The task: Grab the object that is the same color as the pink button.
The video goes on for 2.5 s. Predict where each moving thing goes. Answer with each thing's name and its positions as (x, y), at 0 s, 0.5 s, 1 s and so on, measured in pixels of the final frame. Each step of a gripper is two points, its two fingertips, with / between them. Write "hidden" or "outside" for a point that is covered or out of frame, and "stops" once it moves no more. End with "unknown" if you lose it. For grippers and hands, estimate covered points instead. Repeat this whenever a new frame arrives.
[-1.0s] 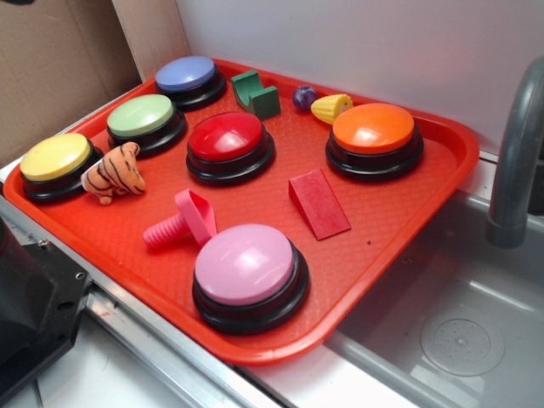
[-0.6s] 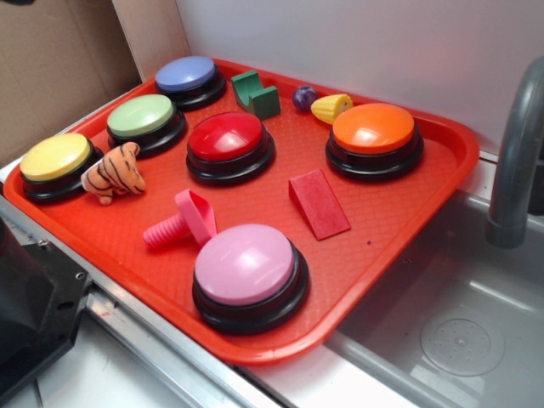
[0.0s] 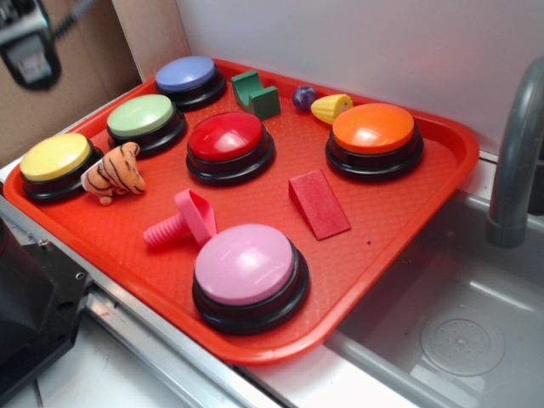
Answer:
pink plastic toy screw: (184, 222) (184, 222) (184, 222) (184, 222) (182, 220) (167, 200)
robot's right gripper: (52, 42)/(62, 76) (112, 107)/(109, 155) (166, 173)/(167, 222) (189, 204)/(190, 252) (192, 215)/(193, 248) (174, 212)/(178, 236)

